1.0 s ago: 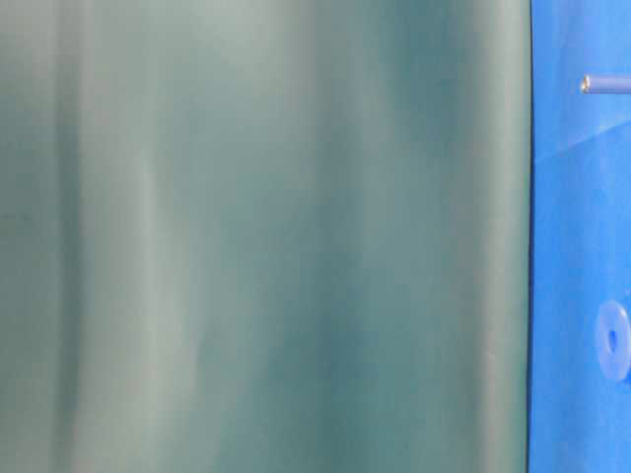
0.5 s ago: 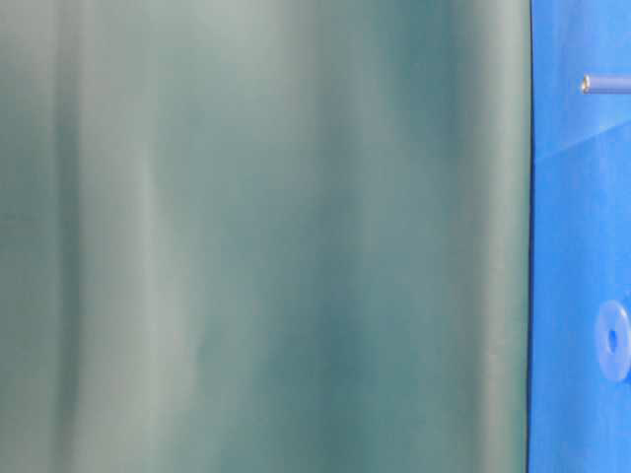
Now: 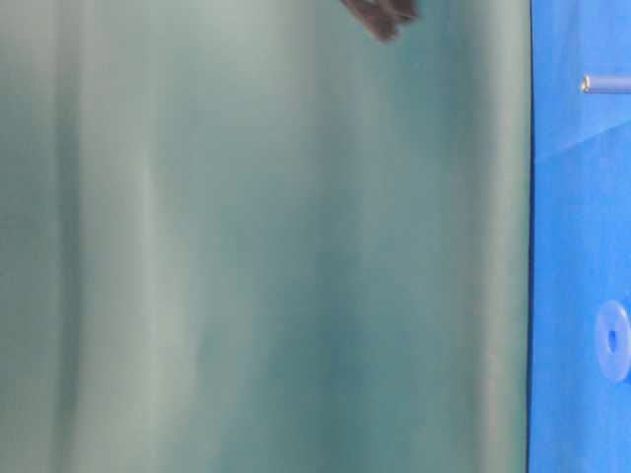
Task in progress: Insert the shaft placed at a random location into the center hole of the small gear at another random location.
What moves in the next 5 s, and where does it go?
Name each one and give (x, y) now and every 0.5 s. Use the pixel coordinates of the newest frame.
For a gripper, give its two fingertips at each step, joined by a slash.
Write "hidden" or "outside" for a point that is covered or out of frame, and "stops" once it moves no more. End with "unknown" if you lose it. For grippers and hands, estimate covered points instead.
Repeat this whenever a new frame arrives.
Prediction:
light blue shaft with brass tip: (621, 85) (621, 85) (621, 85) (621, 85) (557, 92) (527, 105) (519, 278) (517, 355) (565, 351) (575, 355) (543, 349)
black robot gripper: (410, 19)/(388, 37) (569, 76)/(531, 76) (583, 87)/(559, 87) (596, 96)/(586, 97) (527, 104)/(519, 104) (496, 118)/(490, 116) (487, 291)/(482, 286) (485, 369)/(480, 365) (534, 368)/(528, 363) (543, 375)/(537, 369) (512, 367)/(507, 361)

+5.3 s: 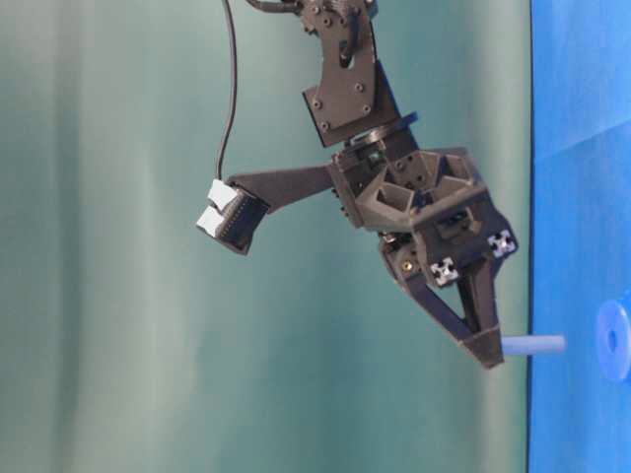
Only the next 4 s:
light blue shaft with brass tip: (525, 345) (569, 348) (545, 344) hidden hidden hidden hidden (629, 344) (629, 344)
black robot gripper: (494, 363)/(489, 357) (538, 366)/(532, 360) (515, 360)/(508, 355) (522, 356)/(516, 351) (566, 354)/(559, 351) (610, 352)/(602, 350) (610, 361)/(602, 356) (556, 366)/(535, 353) (421, 350)/(414, 350)

